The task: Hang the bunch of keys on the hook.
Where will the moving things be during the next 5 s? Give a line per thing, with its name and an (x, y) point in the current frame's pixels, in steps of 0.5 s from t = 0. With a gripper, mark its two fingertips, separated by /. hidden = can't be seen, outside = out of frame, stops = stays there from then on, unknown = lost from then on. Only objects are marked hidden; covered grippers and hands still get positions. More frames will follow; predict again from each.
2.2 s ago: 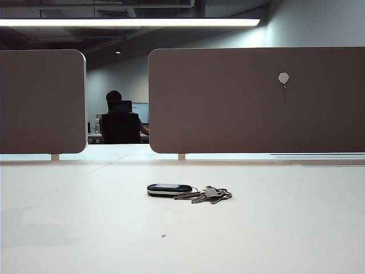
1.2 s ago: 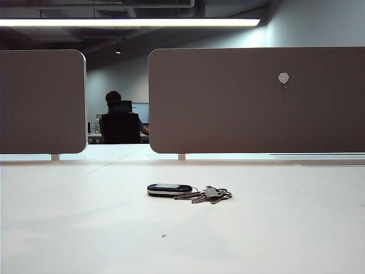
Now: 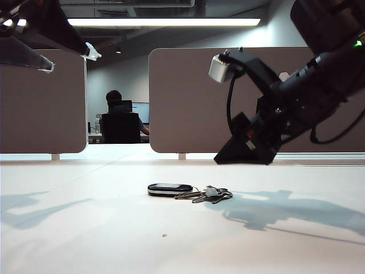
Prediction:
bunch of keys with black fob: (189, 193) (189, 193) (189, 193) (200, 174) (226, 154) (255, 184) stops
robot's left gripper: (51, 66)/(89, 54) (49, 67)/(88, 55) (49, 71)/(87, 58) (48, 72)/(87, 59) (51, 59)/(90, 44) (58, 14)/outside (58, 38)/(95, 15) (56, 46)/(94, 24) (56, 46)/(94, 25) (56, 45)/(93, 23) (55, 42)/(92, 20)
robot's right gripper: (216, 158)/(234, 142) (223, 188)/(235, 167) (220, 201)/(232, 176) (230, 199)/(230, 196) (226, 80)/(227, 80) (252, 18)/(253, 18) (264, 151)/(268, 150) (252, 178)/(268, 173) (252, 176)/(269, 172) (261, 177)/(263, 177) (260, 162)/(262, 162)

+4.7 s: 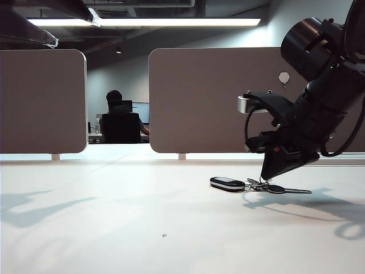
bunch of keys with black fob: (255, 186) (255, 186) (255, 186) (255, 186) (254, 182) (260, 130) (282, 84) (285, 82) (284, 95) (288, 101) (291, 109)
robot's left gripper: (55, 42)/(92, 20) (55, 42)/(92, 20) (55, 42)/(92, 20) (55, 42)/(92, 20) (55, 42)/(92, 20) (55, 42)/(92, 20) (52, 34)/(91, 13) (43, 19)/(84, 5) (38, 25)/(80, 16) (40, 40)/(83, 33) (40, 42)/(82, 35)
robot's right gripper: (262, 179)/(264, 179) (255, 129)/(257, 129) (258, 167)/(276, 163) (259, 191)/(273, 187) (264, 178)/(266, 178) (259, 102)/(261, 102) (281, 45)/(283, 45) (281, 58)/(283, 58) (288, 71)/(290, 70) (284, 76)/(285, 75) (287, 83)/(288, 83)

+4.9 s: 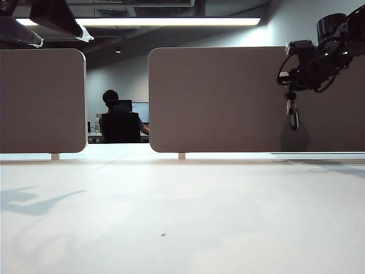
bunch of keys with black fob: (292, 110) (288, 106) (283, 108) (278, 113) (285, 109) (275, 105) (293, 107) (285, 103) (284, 106) (287, 108) (287, 111)
robot's left gripper: (40, 41)/(82, 35) (40, 42)/(82, 36) (42, 46)/(84, 40) (43, 51)/(85, 46) stops
robot's right gripper: (289, 88)/(290, 88) (288, 85)/(290, 85) (285, 87)/(286, 87) (276, 92)/(277, 92) (278, 89)/(279, 89) (281, 85)/(282, 85) (293, 84)/(295, 84) (282, 80)/(283, 80) (287, 88)/(288, 88) (288, 87)/(290, 87) (291, 89)/(297, 90)

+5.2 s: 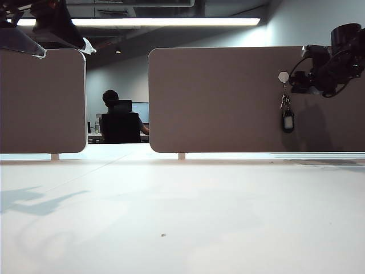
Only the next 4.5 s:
robot's left gripper: (43, 53)/(85, 47) outside outside outside outside outside outside outside outside outside
robot's right gripper: (292, 91)/(306, 92) (297, 58)/(298, 58) outside outside outside outside outside outside outside outside

